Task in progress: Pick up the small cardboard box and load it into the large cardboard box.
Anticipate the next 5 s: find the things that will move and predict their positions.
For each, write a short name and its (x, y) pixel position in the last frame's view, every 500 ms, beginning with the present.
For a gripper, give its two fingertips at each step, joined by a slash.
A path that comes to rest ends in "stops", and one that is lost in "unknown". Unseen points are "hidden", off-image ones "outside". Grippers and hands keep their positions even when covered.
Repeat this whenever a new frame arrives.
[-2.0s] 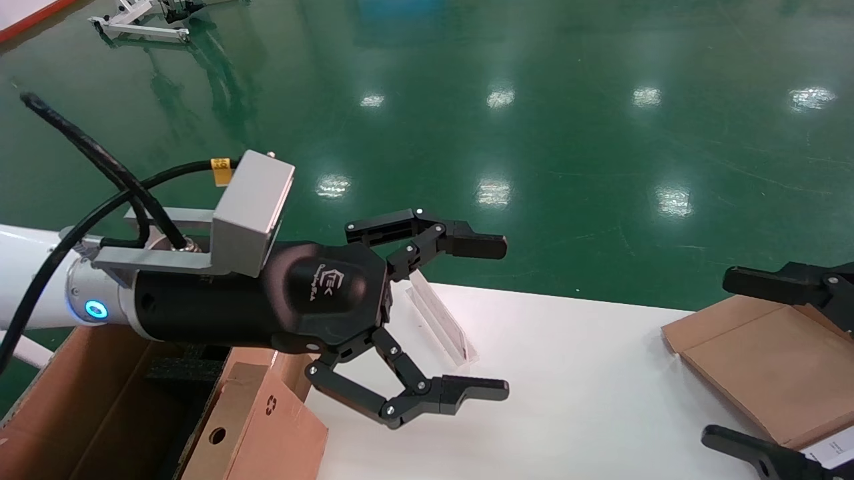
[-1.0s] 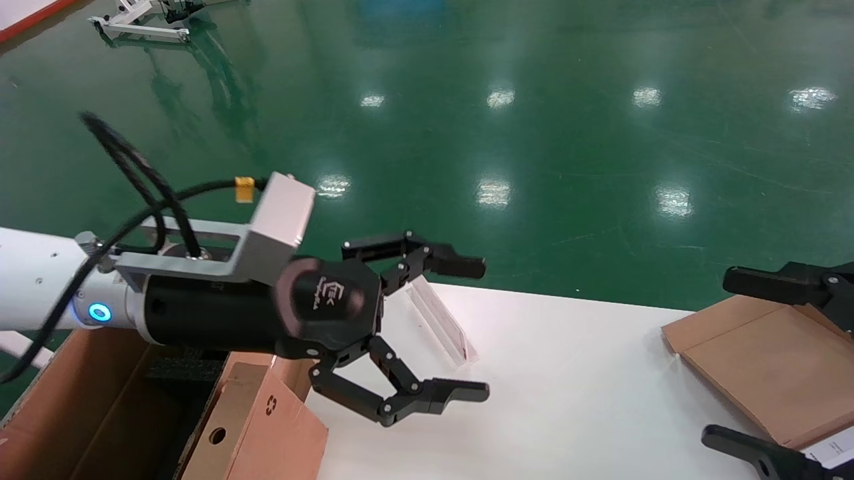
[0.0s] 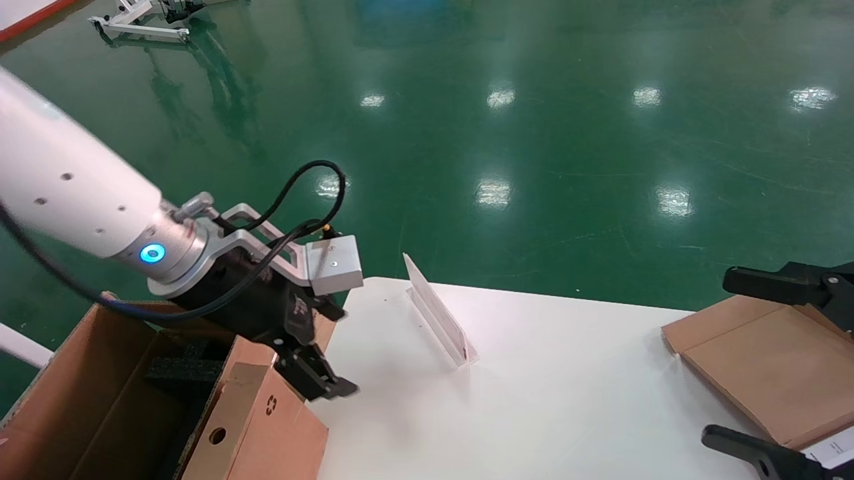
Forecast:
small cardboard box with recycling symbol: (254, 444) (254, 444) (254, 444) (254, 444) (254, 444) (254, 444) (254, 444) (254, 444) (258, 429) (269, 393) (280, 356)
robot's left gripper: (364, 396)/(363, 331) (315, 356)/(302, 300) (286, 396)/(263, 344) (268, 434)/(238, 382) (259, 464)/(225, 414) (262, 470)/(227, 422) (264, 470)/(229, 423) (265, 470)/(229, 423) (264, 468)/(232, 427) (260, 461)/(242, 437) (279, 402)/(270, 391)

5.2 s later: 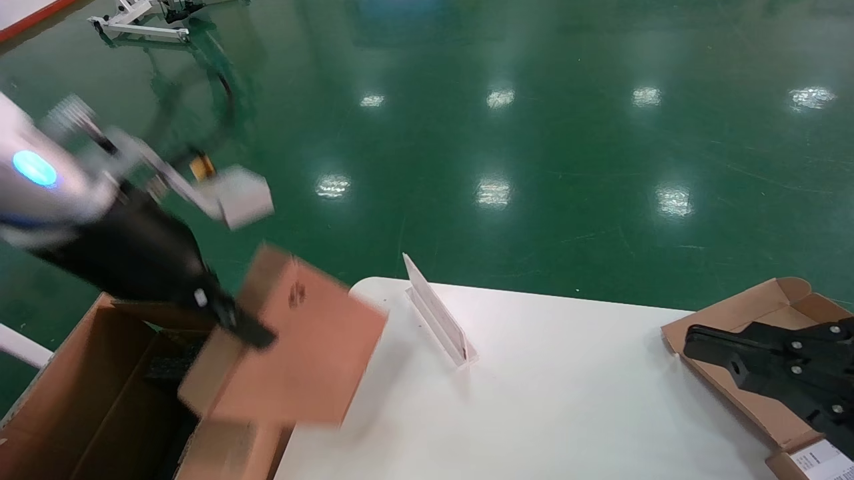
small cardboard box with recycling symbol: (284, 341) (226, 219) (155, 176) (96, 248) (82, 316) (68, 384) (76, 407) (89, 420) (74, 422) (48, 416) (39, 407)
robot's left gripper: (283, 340)/(274, 331) (224, 183)/(213, 174) (155, 177)/(144, 167) (54, 284)/(46, 272) (7, 374)/outside (26, 397)/(15, 389) (59, 415)/(49, 409) (78, 424)/(68, 419) (65, 425)/(54, 420) (41, 415)/(28, 410) (38, 402)/(26, 396)

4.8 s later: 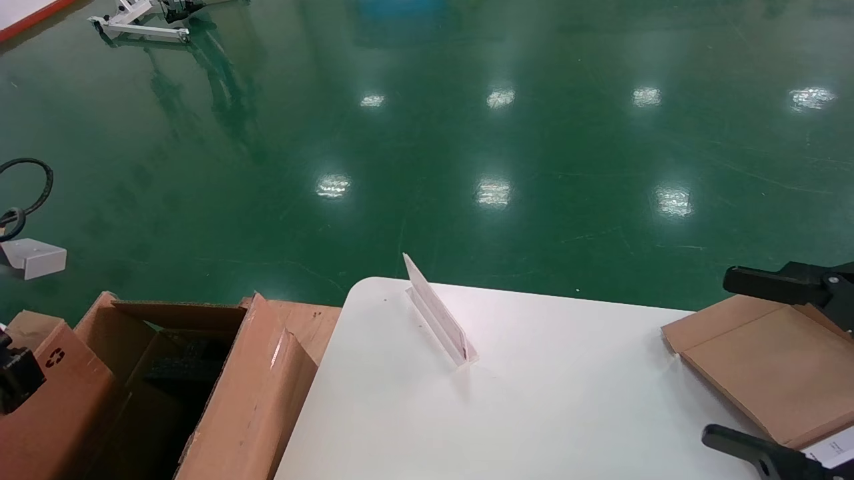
small cardboard box with recycling symbol: (36, 409) (44, 405) (50, 405) (55, 411) (62, 418) (66, 425) (67, 427) (80, 432) (116, 447) (151, 456) (151, 456)
robot's left gripper: (36, 407)/(23, 401) (45, 397)/(33, 391) (54, 397)/(42, 391) (59, 405)/(47, 399) (64, 414)/(54, 409) (63, 422)/(54, 418) (62, 424)/(54, 420) (65, 425)/(51, 419) (73, 427)/(40, 413) (110, 400)/(64, 378) (175, 341)/(138, 313)

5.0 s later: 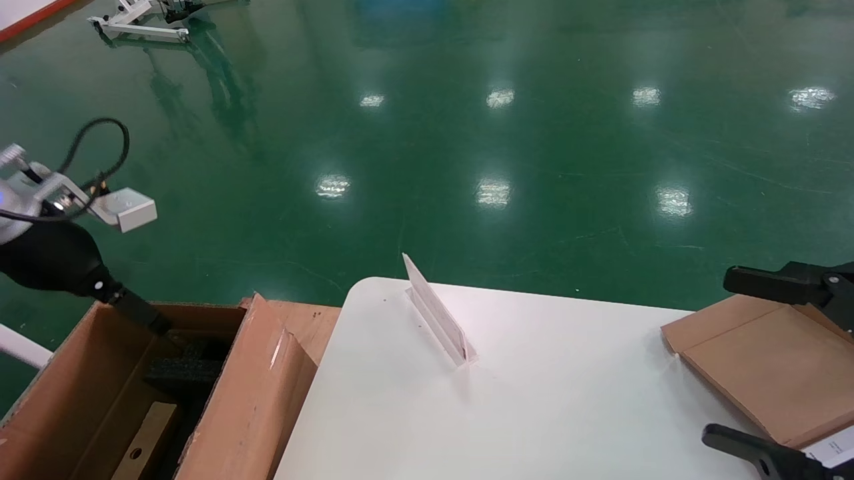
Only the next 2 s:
robot's left gripper: (175, 341)/(138, 313) (226, 323)/(205, 287) (253, 317)/(237, 275) (292, 319)/(281, 272) (328, 326)/(320, 274)

